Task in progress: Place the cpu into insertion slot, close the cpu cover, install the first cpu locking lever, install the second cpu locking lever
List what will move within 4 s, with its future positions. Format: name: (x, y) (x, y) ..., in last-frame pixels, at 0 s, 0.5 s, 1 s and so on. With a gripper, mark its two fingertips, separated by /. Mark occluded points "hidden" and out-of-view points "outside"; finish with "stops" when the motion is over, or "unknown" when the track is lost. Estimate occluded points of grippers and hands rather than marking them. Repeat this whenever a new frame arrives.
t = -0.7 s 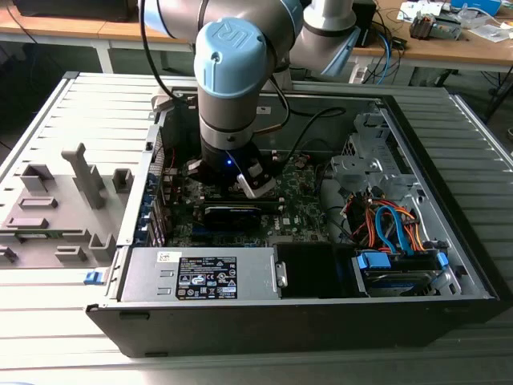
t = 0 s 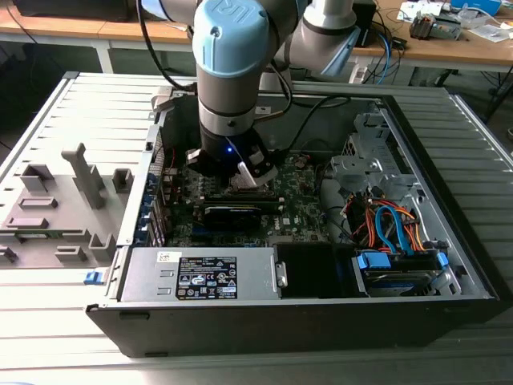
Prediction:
gripper: (225, 184)/(225, 184) (228, 189)/(228, 189) (235, 190)/(234, 190) (244, 188)/(244, 188) (250, 183)/(250, 183) (254, 179)/(253, 179) (255, 176)/(254, 176) stops

